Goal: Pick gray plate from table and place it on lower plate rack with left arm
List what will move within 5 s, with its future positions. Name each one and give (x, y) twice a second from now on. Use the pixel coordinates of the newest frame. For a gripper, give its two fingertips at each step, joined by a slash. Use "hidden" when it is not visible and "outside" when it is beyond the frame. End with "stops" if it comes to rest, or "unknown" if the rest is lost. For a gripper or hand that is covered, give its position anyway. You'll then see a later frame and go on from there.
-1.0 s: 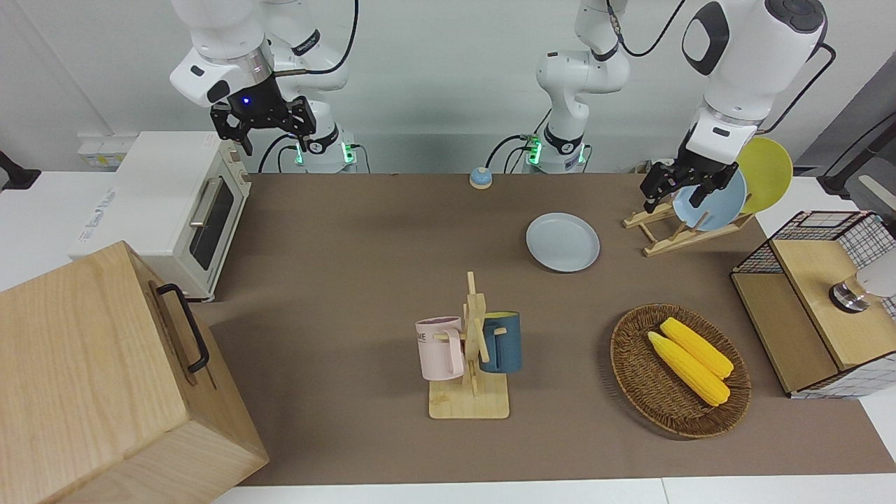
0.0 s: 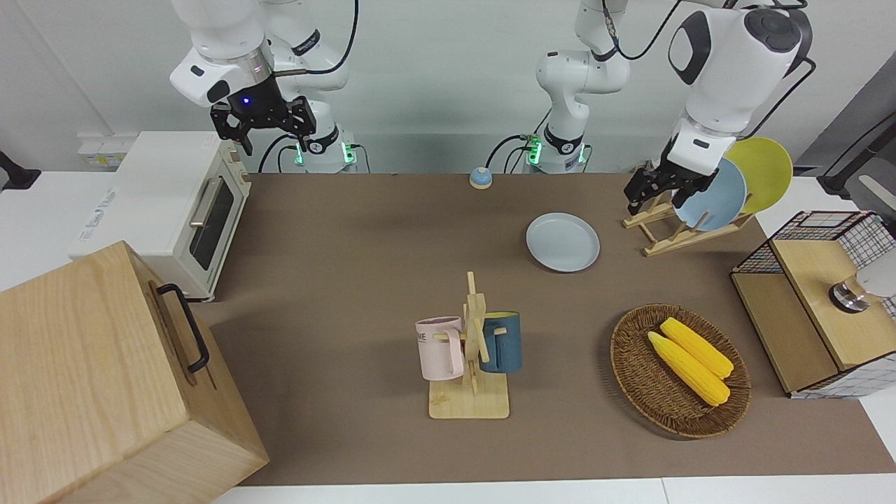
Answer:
gray plate: (563, 242) (563, 242) (563, 242) (563, 242) (563, 242) (563, 242) (563, 244) (572, 248) (613, 230) (654, 209) (682, 199)
robot's left gripper: (636, 211)/(677, 204) (619, 225)/(657, 218) (603, 235)/(639, 229) (588, 231)/(621, 224) (583, 234)/(611, 228) (586, 238)/(601, 235) (592, 236)/(594, 236) (609, 234)/(610, 234) (646, 212)/(647, 211) (696, 181)/(697, 181) (713, 167)/(714, 166)

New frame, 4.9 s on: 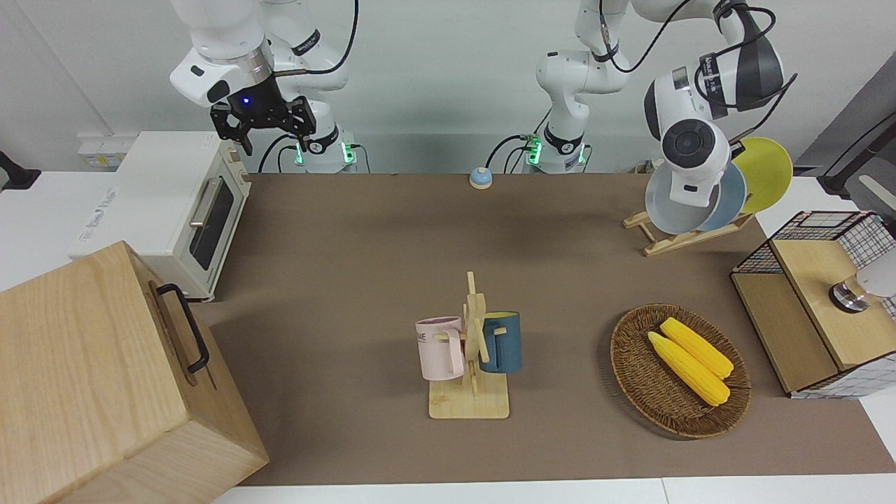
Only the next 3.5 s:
gray plate: (682, 199) (683, 200) (668, 206) stops
robot's left gripper: (712, 168)/(714, 168) (699, 174)/(700, 173) (691, 176)/(696, 172) (676, 185)/(701, 167) (637, 214)/(672, 191) (616, 233)/(647, 209) (602, 220)/(642, 207) (624, 202)/(669, 200)

